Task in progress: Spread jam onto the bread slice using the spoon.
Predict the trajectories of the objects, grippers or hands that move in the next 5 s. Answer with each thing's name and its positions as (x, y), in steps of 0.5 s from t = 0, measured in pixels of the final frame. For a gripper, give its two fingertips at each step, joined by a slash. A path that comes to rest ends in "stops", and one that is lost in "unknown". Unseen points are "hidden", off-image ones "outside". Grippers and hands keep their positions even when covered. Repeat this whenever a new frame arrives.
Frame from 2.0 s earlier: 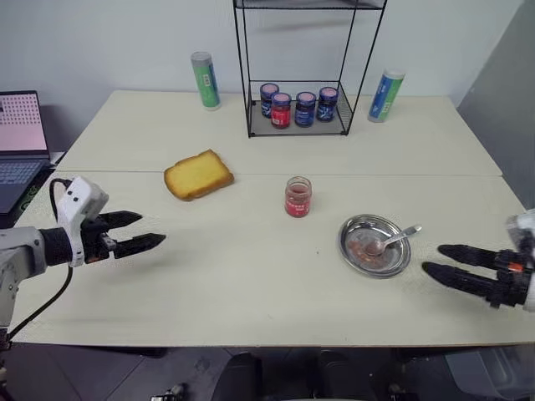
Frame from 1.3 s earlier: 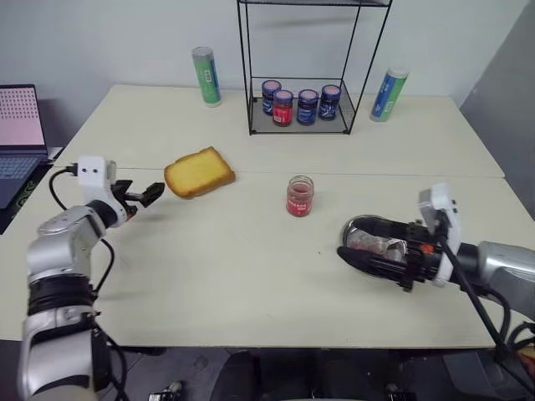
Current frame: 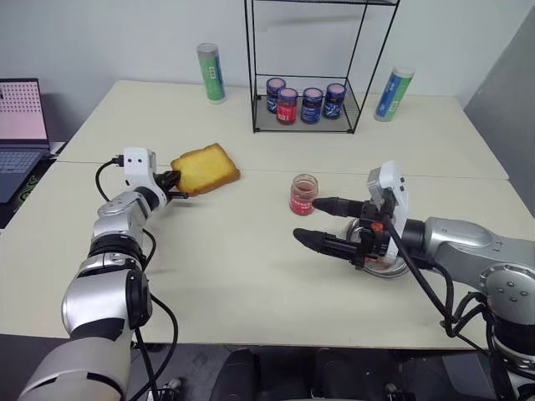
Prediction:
yellow toasted bread slice: (205, 170) (209, 163) (281, 255) (286, 251) (280, 252) stops
metal spoon: hidden hidden (391, 241) (391, 241) (391, 241) (391, 241) (391, 241) (393, 235) (393, 232) (390, 239) (383, 219)
left gripper: (181, 177)/(180, 172) (176, 145)/(176, 141) (255, 226)/(252, 222) (262, 242)/(260, 239) (233, 249)/(220, 229) (295, 255)/(293, 223) (293, 256)/(290, 226) (291, 250)/(286, 219) (291, 244)/(285, 215) (292, 243)/(285, 214) (287, 235)/(279, 207)
right gripper: (293, 232)/(312, 203) (333, 231)/(349, 202) (358, 250)/(371, 225) (369, 250)/(388, 229) (427, 241)/(457, 242) (415, 220)/(410, 207) (405, 226)/(400, 211) (406, 222)/(402, 211) (404, 219)/(402, 211) (403, 223)/(400, 214) (407, 199)/(405, 190)

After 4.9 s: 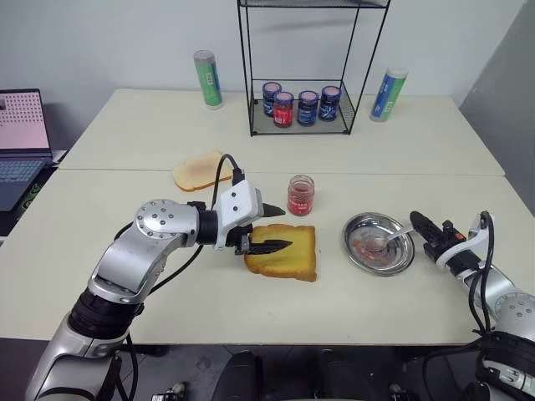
metal spoon: (390, 237) (359, 146) (312, 157) (300, 181) (301, 186) (305, 179) (310, 171) (316, 168) (317, 173) (291, 205) (281, 218)
left gripper: (293, 242)/(286, 213) (262, 206)/(249, 184) (265, 201)/(247, 183) (268, 206)/(250, 188) (269, 208)/(251, 189) (269, 209)/(250, 190) (267, 211)/(249, 191) (262, 224)/(248, 201) (259, 246)/(249, 219) (251, 265)/(240, 239) (242, 270)/(230, 245)
right gripper: (413, 221)/(411, 213) (384, 111)/(382, 99) (313, 131)/(310, 122) (294, 161)/(291, 154) (300, 166)/(297, 159) (313, 159)/(311, 150) (328, 148)/(326, 138) (338, 146)/(336, 137) (340, 145)/(338, 135) (298, 176)/(294, 166) (282, 187)/(277, 178)

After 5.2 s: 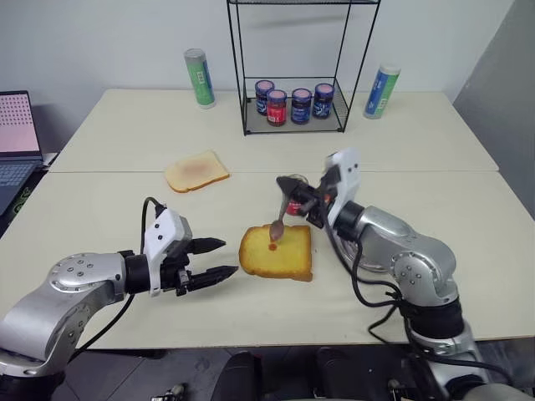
metal spoon: (281, 217) (287, 233) (283, 234) (281, 233) (282, 228) (286, 232) (293, 238) (278, 229) (299, 235) (281, 246) (305, 232)
left gripper: (238, 267)/(226, 243) (242, 265)/(231, 240) (244, 263)/(233, 238) (245, 263)/(233, 238) (244, 263)/(232, 239) (245, 262)/(233, 238) (246, 261)/(234, 237) (249, 260)/(236, 236) stops
right gripper: (282, 187)/(277, 178) (309, 211)/(306, 201) (304, 215)/(301, 206) (302, 211)/(299, 203) (303, 203)/(300, 194) (304, 207)/(301, 198) (308, 212)/(304, 204) (295, 206)/(291, 197) (316, 209)/(312, 201) (297, 219)/(293, 211) (322, 205)/(318, 196)

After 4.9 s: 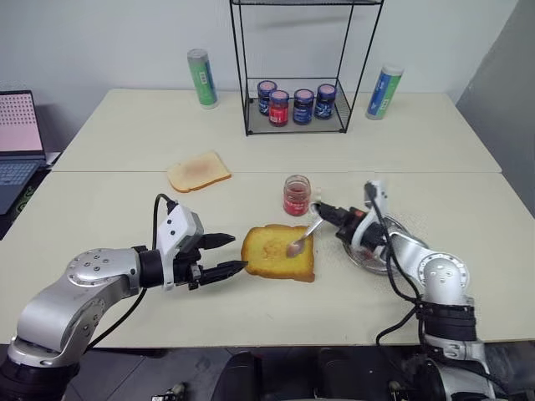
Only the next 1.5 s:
metal spoon: (303, 238) (313, 206) (353, 222) (393, 239)
left gripper: (248, 263)/(236, 239) (261, 245)/(249, 219) (291, 255)/(283, 227) (321, 266)/(316, 236)
right gripper: (318, 212)/(314, 204) (335, 177)/(331, 167) (378, 199)/(375, 189) (421, 221)/(420, 211)

